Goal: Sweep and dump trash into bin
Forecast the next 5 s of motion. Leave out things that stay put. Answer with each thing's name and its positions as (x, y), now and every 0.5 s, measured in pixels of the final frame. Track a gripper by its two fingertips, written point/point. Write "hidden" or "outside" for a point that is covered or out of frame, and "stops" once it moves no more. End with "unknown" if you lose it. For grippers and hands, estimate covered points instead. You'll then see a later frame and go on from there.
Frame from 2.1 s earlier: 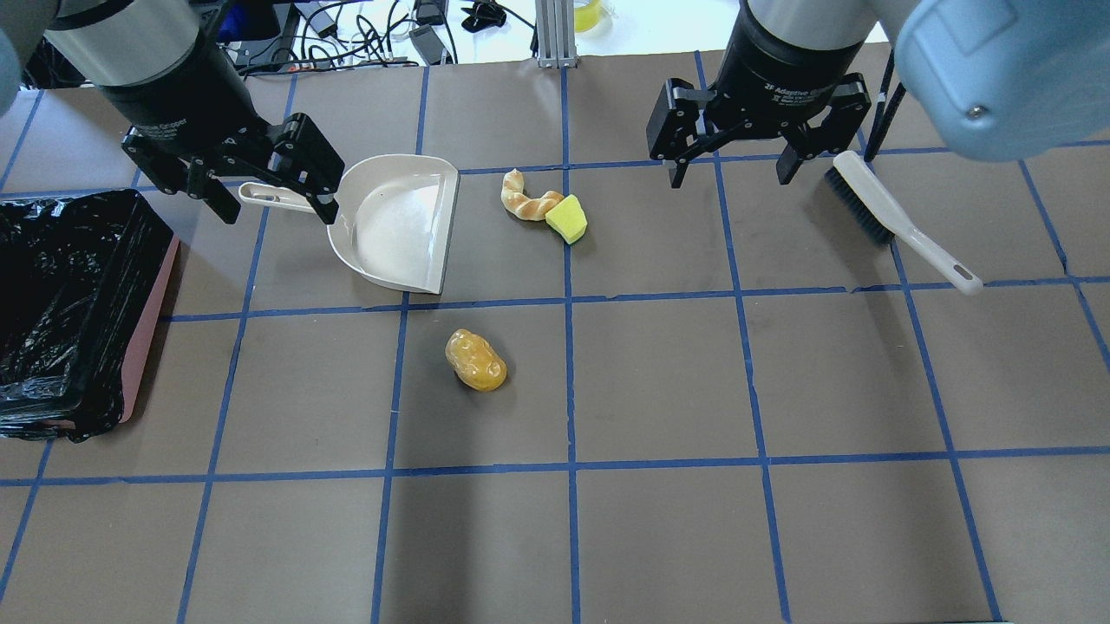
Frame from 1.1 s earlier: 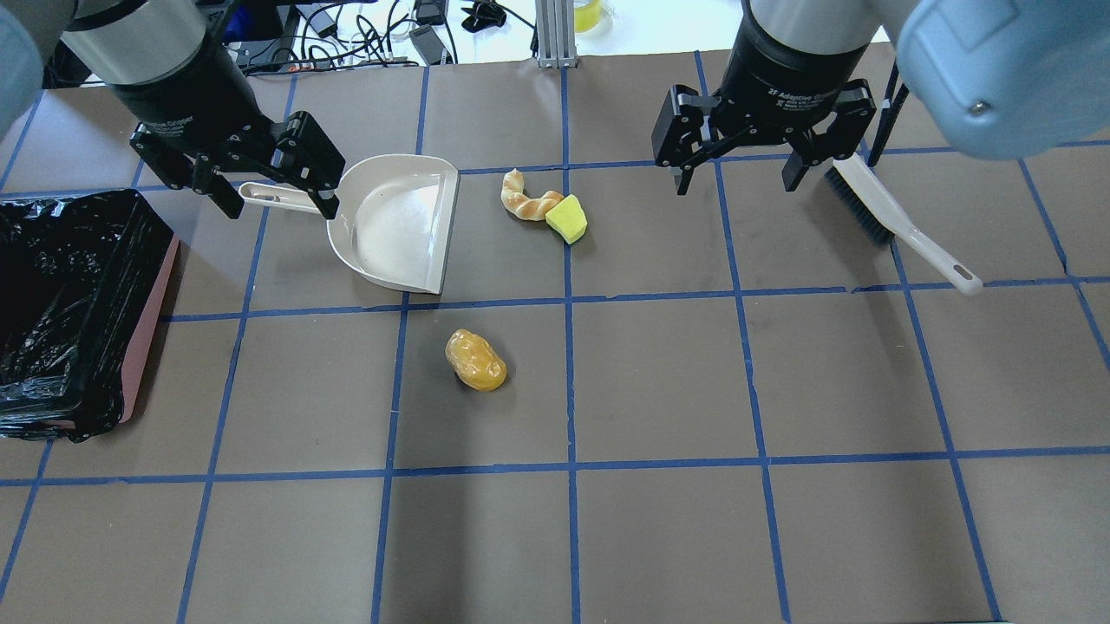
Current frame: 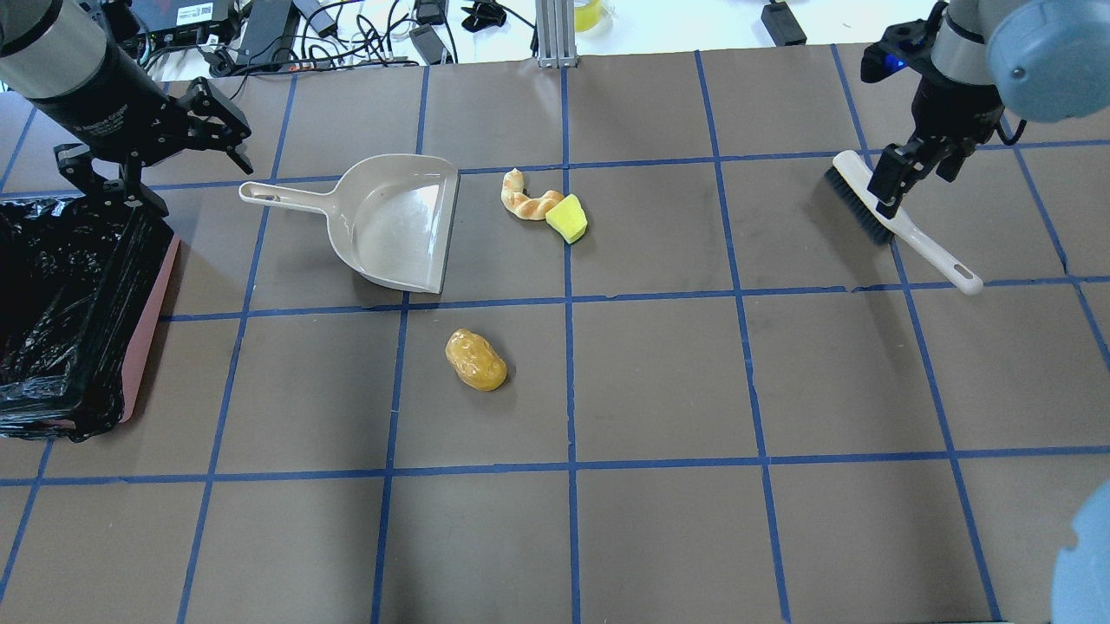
beige dustpan: (380, 220) (380, 220) (380, 220) (380, 220) (380, 220) (380, 220) (381, 207) (385, 195) (405, 194) (417, 196) (421, 194)
white hand brush with black bristles: (895, 217) (895, 217) (895, 217) (892, 218) (888, 221) (885, 223) (870, 203) (802, 199) (719, 222) (648, 243) (585, 252)
robot's left gripper: (171, 211)/(247, 171) (194, 214)/(246, 162) (221, 207)/(247, 149) (258, 215)/(273, 160) (278, 222)/(289, 171) (281, 220)/(292, 169) (292, 202)/(296, 181) (293, 175)/(297, 156) (317, 171)/(321, 152) (331, 185)/(335, 166) (333, 187)/(337, 168)
robot's right gripper: (886, 215)/(942, 182) (925, 257)/(963, 218) (937, 285)/(974, 247) (930, 288)/(968, 252) (935, 283)/(958, 262) (941, 278)/(953, 267) (919, 261)/(936, 252) (822, 261)/(842, 255) (727, 290)/(748, 288) (633, 313)/(653, 316) (564, 320)/(583, 325)

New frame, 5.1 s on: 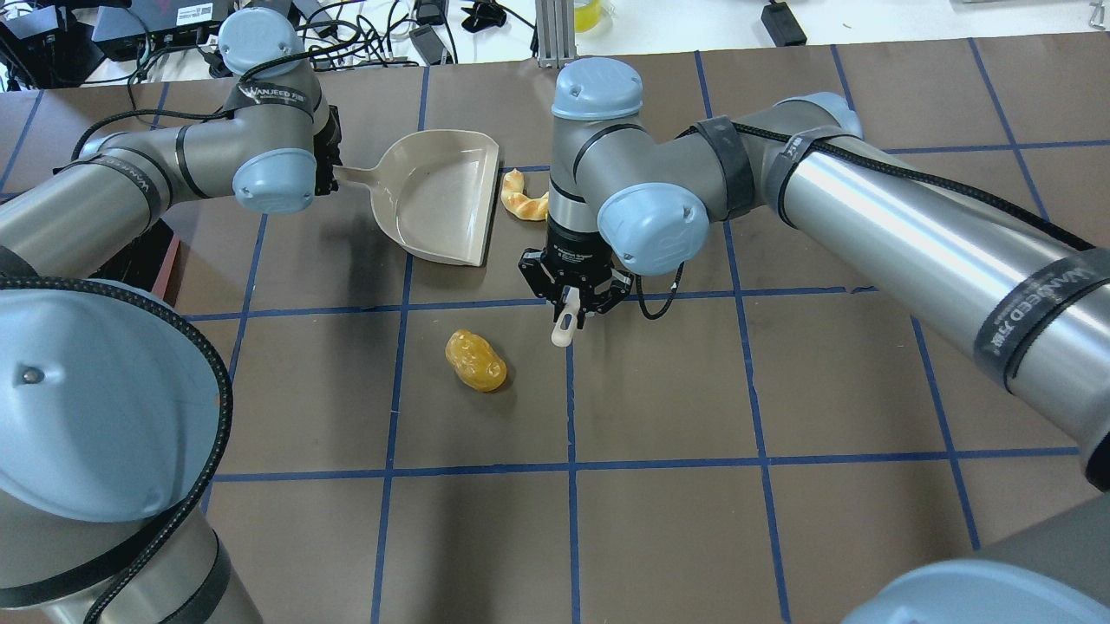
beige dustpan: (421, 194) (406, 194) (403, 200) (408, 205) (408, 205) (408, 205) (410, 204) (418, 200) (410, 192) (354, 227) (334, 288)
white hand brush with black bristles: (578, 253) (568, 250) (564, 249) (535, 246) (481, 242) (458, 228) (483, 222) (517, 226) (559, 274) (567, 348) (551, 433)
croissant: (527, 198) (524, 197) (517, 195) (487, 188) (434, 177) (416, 183) (426, 183) (442, 180) (433, 174) (379, 207) (359, 267)
yellow sponge piece: hidden hidden hidden hidden (463, 196) (435, 194) (451, 197) (472, 197) (461, 190) (405, 227) (387, 288)
robot's left gripper: (333, 186)/(337, 168) (310, 178)/(314, 160) (313, 183)/(319, 165) (316, 184)/(322, 166) (318, 184)/(323, 166) (319, 184)/(325, 166) (320, 181)/(326, 163) (330, 180)/(336, 162) (327, 184)/(331, 166) (255, 205)/(263, 186) (231, 272)/(240, 253)
robot's right gripper: (561, 320)/(580, 325) (547, 316)/(565, 321) (543, 315)/(561, 320) (519, 305)/(537, 310) (461, 303)/(479, 307) (428, 290)/(446, 294) (475, 292)/(495, 294) (515, 299)/(535, 299) (567, 350)/(589, 349) (581, 411)/(603, 412) (547, 495)/(570, 499)

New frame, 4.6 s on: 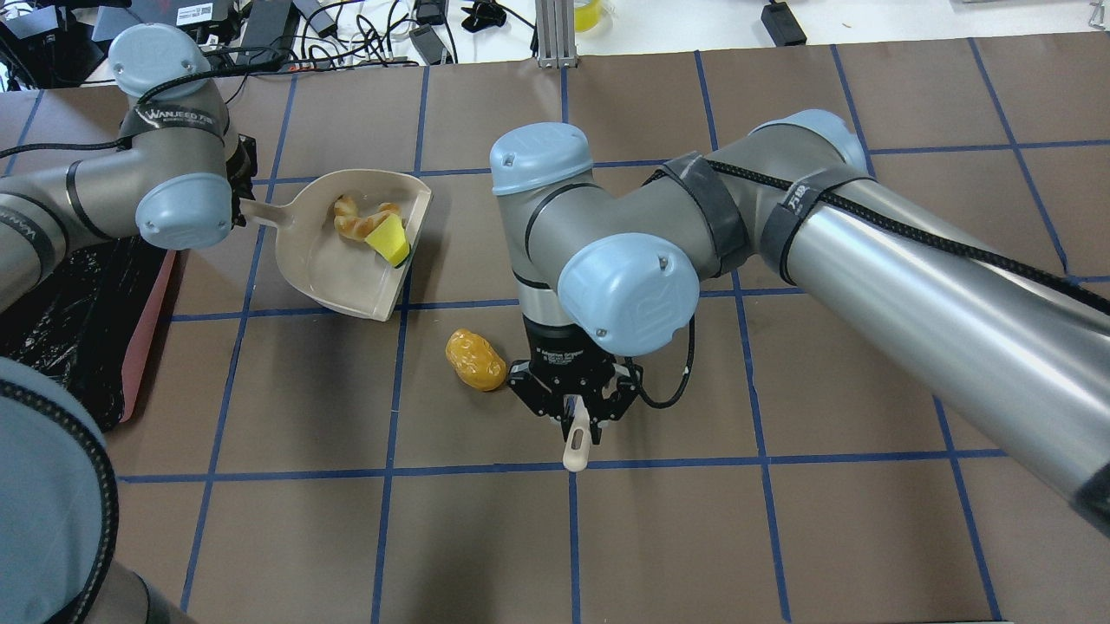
beige dustpan: (336, 239) (335, 303) (345, 341) (341, 340) (338, 338) (335, 336) (342, 328) (342, 292) (285, 258) (171, 250) (57, 242)
white hand brush with black bristles: (567, 369) (542, 447) (500, 467) (452, 436) (405, 405) (372, 380) (411, 359) (526, 284) (657, 224) (760, 221) (863, 218)
croissant: (363, 218) (360, 281) (369, 315) hidden hidden hidden hidden (360, 267) (303, 239) (183, 234) (63, 229)
yellow sponge piece: (388, 239) (389, 302) (400, 340) (375, 342) (349, 343) (331, 345) (336, 341) (326, 312) (267, 276) (157, 246) (47, 217)
golden potato-shaped lump: (475, 361) (475, 361) hidden hidden hidden hidden hidden (359, 321) (297, 291) (174, 282) (50, 272)
robot's left gripper: (242, 222)/(250, 203) (234, 290)/(243, 270) (243, 323)/(251, 302) (254, 326)/(260, 304) (250, 317)/(255, 295) (256, 316)/(261, 294) (257, 312)/(263, 290) (256, 292)/(261, 270) (194, 240)/(198, 217) (60, 212)/(64, 189) outside
robot's right gripper: (574, 434)/(596, 435) (536, 512)/(559, 516) (491, 527)/(513, 532) (455, 501)/(475, 507) (389, 461)/(409, 467) (345, 434)/(366, 439) (399, 425)/(420, 428) (499, 352)/(520, 356) (677, 276)/(700, 276) (862, 252)/(884, 250) (926, 274)/(946, 273)

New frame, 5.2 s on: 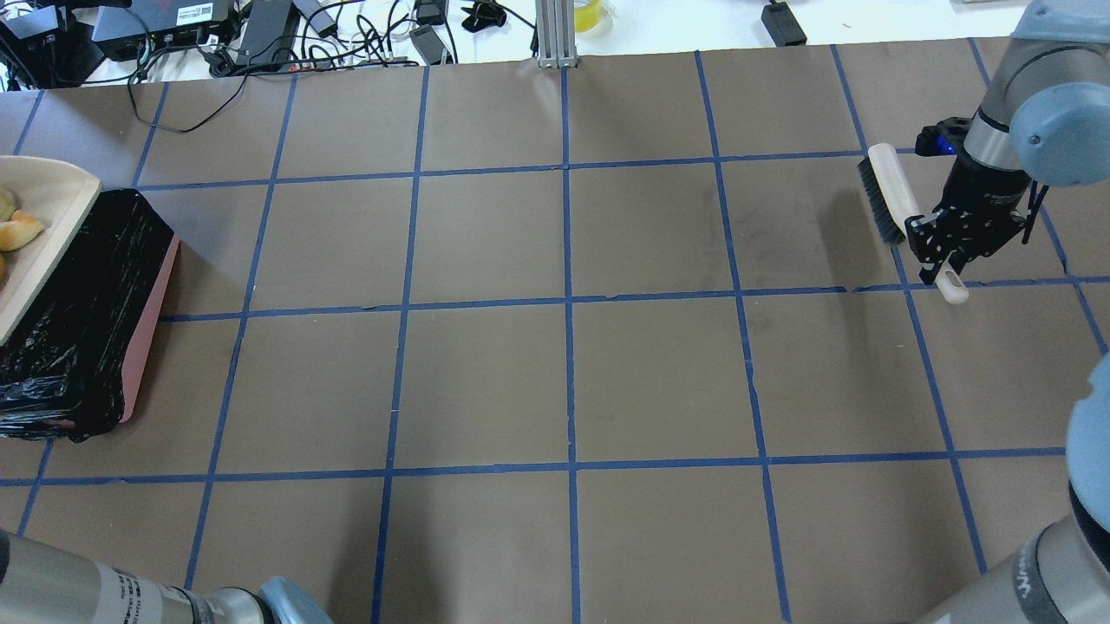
beige dustpan: (10, 239) (5, 234) (7, 221) (12, 203) (16, 191) (20, 191) (12, 189) (5, 165) (110, 145) (218, 140) (316, 172)
croissant: (14, 227) (4, 231) (5, 211) (12, 192) (22, 232) (40, 347) (53, 333) (62, 331) stops
yellow sponge piece: (2, 205) hidden hidden hidden hidden (40, 303) (26, 319) stops
golden potato-shaped lump: (0, 269) hidden hidden hidden (17, 268) (60, 355) hidden hidden hidden hidden hidden
robot's left gripper: outside outside outside outside outside outside outside outside outside (112, 83)/(125, 62) (218, 156)/(226, 137)
robot's right gripper: (926, 282)/(945, 281) (922, 289)/(941, 288) (920, 286)/(940, 284) (901, 274)/(964, 270) (927, 208)/(1000, 202) (931, 127)/(1022, 115) (832, 126)/(939, 117) (795, 156)/(900, 145) (809, 131)/(909, 111) (829, 121)/(928, 105) (820, 123)/(921, 116)

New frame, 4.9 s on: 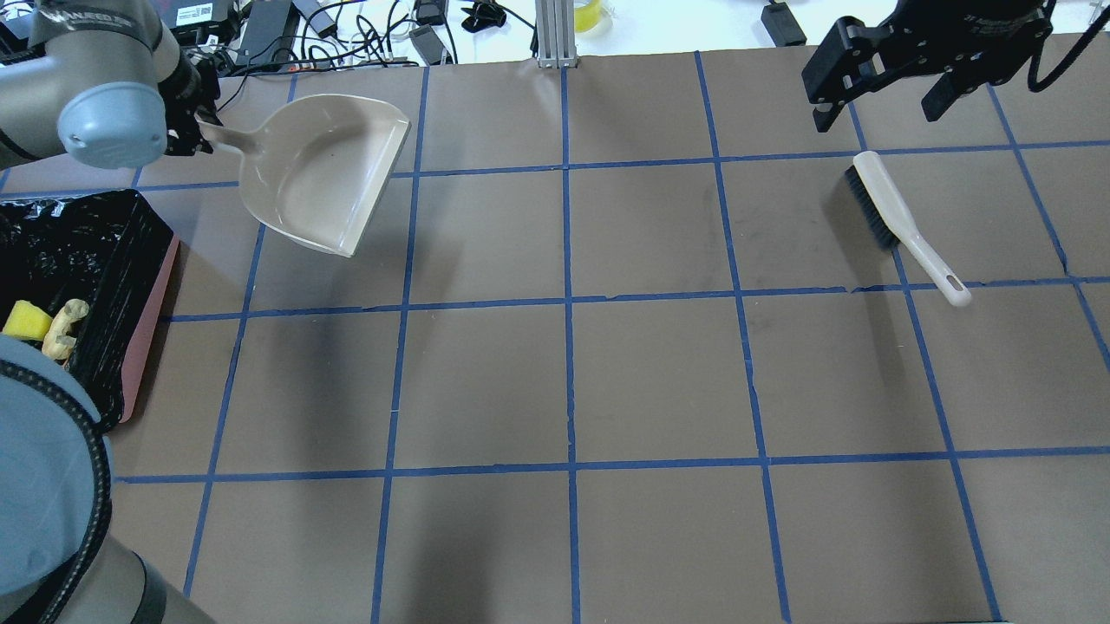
beige dustpan: (310, 170) (349, 186) (370, 191) (376, 195) (381, 208) stops
robot's left gripper: (205, 146)/(213, 126) (259, 183)/(266, 165) (280, 188)/(285, 170) (286, 196)/(289, 178) (292, 206)/(296, 188) (287, 203)/(292, 185) (285, 204)/(294, 177) (273, 176)/(292, 146) (191, 114)/(247, 93) (194, 140)/(272, 121) (181, 177)/(267, 158)
robot's right gripper: (821, 123)/(921, 114) (818, 122)/(919, 117) (815, 120)/(916, 115) (811, 125)/(910, 121) (806, 126)/(904, 123) stops

